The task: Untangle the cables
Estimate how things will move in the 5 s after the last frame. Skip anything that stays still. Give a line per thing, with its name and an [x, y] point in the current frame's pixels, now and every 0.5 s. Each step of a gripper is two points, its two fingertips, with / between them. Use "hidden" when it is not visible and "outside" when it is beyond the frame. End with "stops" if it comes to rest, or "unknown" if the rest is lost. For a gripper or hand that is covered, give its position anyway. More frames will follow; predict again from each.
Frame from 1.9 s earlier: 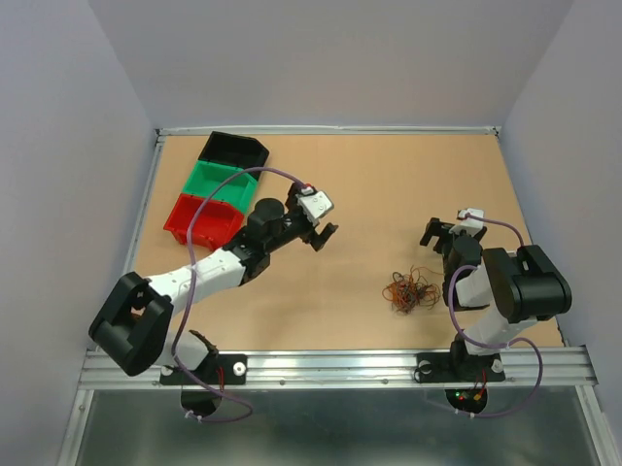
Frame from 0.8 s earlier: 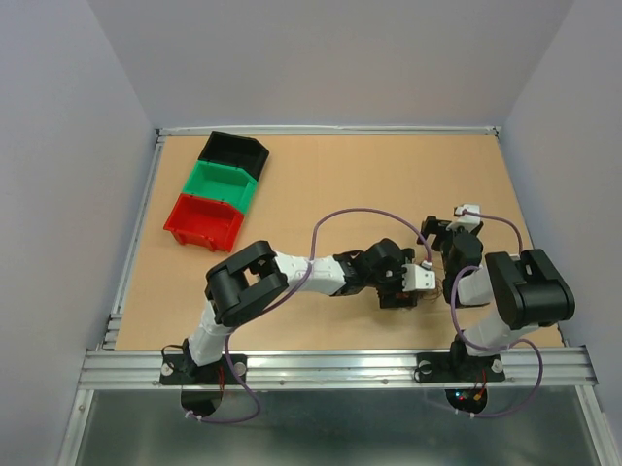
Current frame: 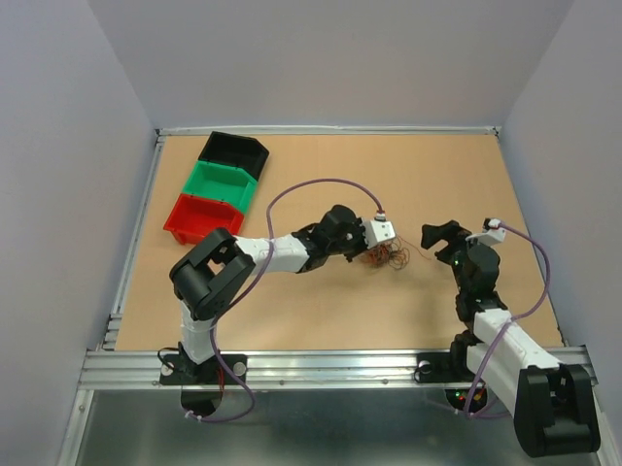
tangled cable bundle: [385, 253] [379, 244] [384, 247] [386, 231] [384, 212] [378, 225] [391, 244] [398, 248] stops
thin orange cable: [384, 254] [378, 245] [381, 248] [383, 232] [368, 212] [372, 227] [387, 247] stops
robot's left gripper: [372, 244]/[372, 244] [365, 234]/[365, 234] [369, 238]/[369, 238] [362, 228]/[362, 228] [320, 184]/[320, 184] [337, 196]/[337, 196] [372, 240]/[372, 240] [379, 236]/[380, 241] [373, 228]/[378, 241] [368, 227]/[371, 233] [369, 233]/[369, 233]
robot's right gripper: [424, 225]/[447, 237] [404, 240]/[423, 247] [384, 249]/[397, 253] [411, 238]/[411, 238] [455, 231]/[455, 231] [425, 233]/[445, 245] [387, 252]/[408, 255] [393, 247]/[393, 247] [394, 239]/[394, 239] stops

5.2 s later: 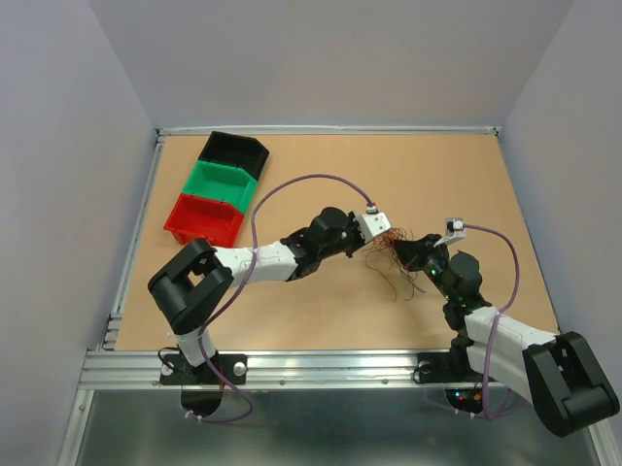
tangled cable bundle: [398, 250] [392, 217] [418, 220] [367, 223] [368, 223] [357, 220] [359, 215] [353, 186] [292, 252] [315, 277] [318, 268]
thin orange cable: [387, 251] [365, 203] [348, 190] [342, 211] [361, 221] [355, 213] [356, 205] [346, 169] [307, 212] [330, 240] [329, 229]
robot's left gripper: [370, 232]/[370, 232] [321, 182]/[321, 182] [280, 162]/[280, 162] [328, 181]/[328, 181] [361, 203]/[361, 203] [353, 198]/[353, 198] [351, 203]/[351, 203] [325, 127]/[325, 127] [328, 163]/[328, 163] [343, 180]/[343, 180] [347, 183]/[347, 183]
robot's right gripper: [391, 241]/[391, 241] [418, 225]/[418, 225] [462, 235]/[462, 235] [427, 235]/[448, 248] [375, 254]/[395, 245] [330, 231]/[347, 207] [328, 201]/[338, 192] [333, 229]/[337, 226] [338, 266]/[356, 254] [330, 245]/[341, 216] [318, 215]/[323, 193]

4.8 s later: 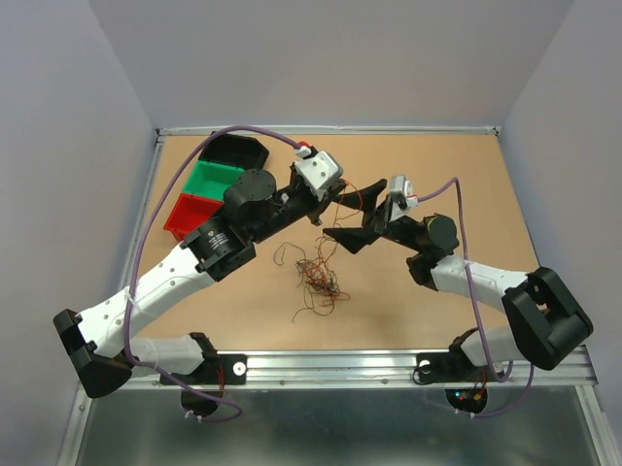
tangled cable bundle: [317, 278] [320, 254] [322, 250] [343, 265] [363, 266] [373, 264] stops
thin orange cable: [331, 242] [325, 211] [295, 188] [245, 179] [188, 163] [186, 166] [192, 142] [212, 125] [219, 131] [210, 130] [203, 140]
robot's left gripper: [345, 183]/[345, 183] [345, 168]/[345, 168] [263, 102]/[263, 102] [190, 84]/[190, 84] [109, 75]/[109, 75] [135, 86]/[135, 86] [145, 63]/[145, 63] [171, 26]/[171, 26] [176, 35]/[176, 35] [167, 52]/[167, 52] [152, 48]/[152, 48]
robot's right gripper: [324, 227]/[331, 197] [307, 215]/[310, 205] [310, 241]/[310, 240] [344, 263]/[345, 262] [376, 260]/[377, 260] [387, 253]/[389, 253] [389, 246]/[393, 247] [387, 246]/[392, 246] [385, 245]/[389, 246] stops

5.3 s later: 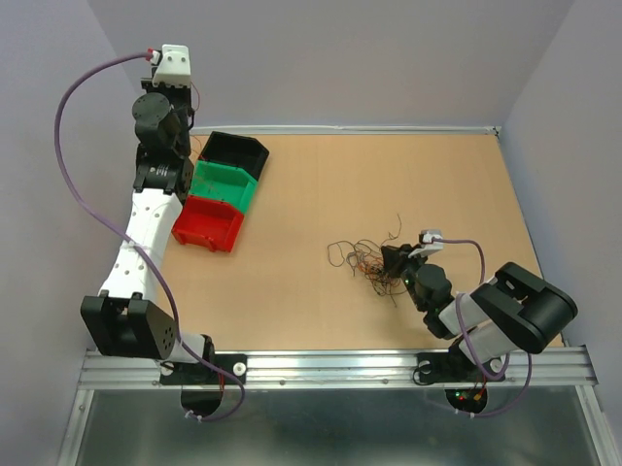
thin orange cable: [199, 149] [212, 158] [208, 171] [212, 175] [217, 179] [220, 186] [217, 188] [215, 184] [216, 184] hidden hidden
robot's left gripper: [168, 74]/[168, 74] [173, 92]/[173, 92] [171, 111]/[171, 111] [189, 139]/[189, 139] [224, 151]/[224, 151] [251, 177]/[251, 177] [222, 181]/[222, 181] [201, 176]/[201, 176] [223, 187]/[223, 187] [216, 176]/[221, 180] [211, 164]/[220, 171]

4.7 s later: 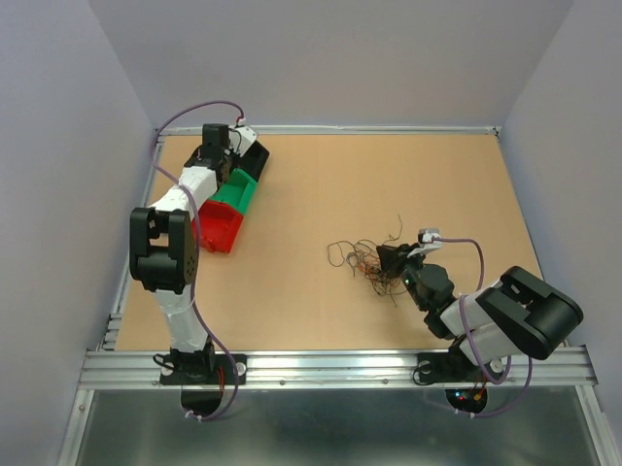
robot's left gripper: [213, 163]/[221, 170] [214, 167]/[217, 170] [222, 185]/[222, 185] [219, 188]/[221, 190] [211, 173]/[221, 181] [213, 173]/[227, 185] [276, 163]/[295, 188] [340, 205]/[352, 234] [374, 234]/[382, 260] [374, 258]/[374, 259] [363, 233]/[363, 233]
robot's right gripper: [378, 245]/[381, 244] [377, 244]/[381, 244] [377, 244]/[381, 244] [377, 244]/[381, 244] [377, 244]/[381, 244] [377, 243]/[381, 243] [365, 244]/[369, 242] [392, 238]/[414, 235] [406, 241]/[430, 247] [404, 242]/[427, 247] [383, 253]/[406, 250]

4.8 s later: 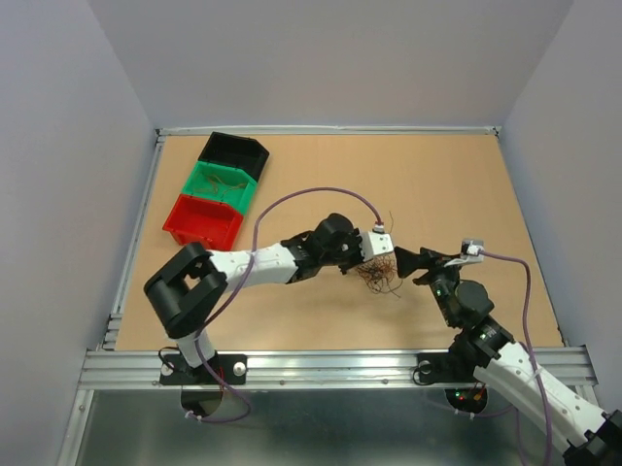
tangled cable bundle: [377, 268] [353, 259] [343, 256] [320, 257] [322, 249] [335, 253] [325, 258] [323, 250] [328, 240] [324, 246] [319, 253]
robot's left gripper: [367, 254]/[367, 254] [362, 229]/[362, 229] [363, 233]/[363, 233] [334, 210]/[334, 210] [326, 207]/[326, 207] [346, 221]/[346, 221] [345, 221]/[345, 221] [316, 199]/[316, 199] [256, 170]/[256, 170] [268, 171]/[268, 171] [316, 197]/[316, 197]
robot's right gripper: [394, 247]/[418, 248] [364, 260]/[384, 251] [352, 262]/[369, 251] [354, 254]/[361, 252] [357, 250]/[379, 241] [356, 249]/[376, 236] [332, 235]/[350, 223] [332, 250]/[336, 249] [389, 246]/[389, 246] [428, 220]/[437, 221] [361, 262]/[384, 252]

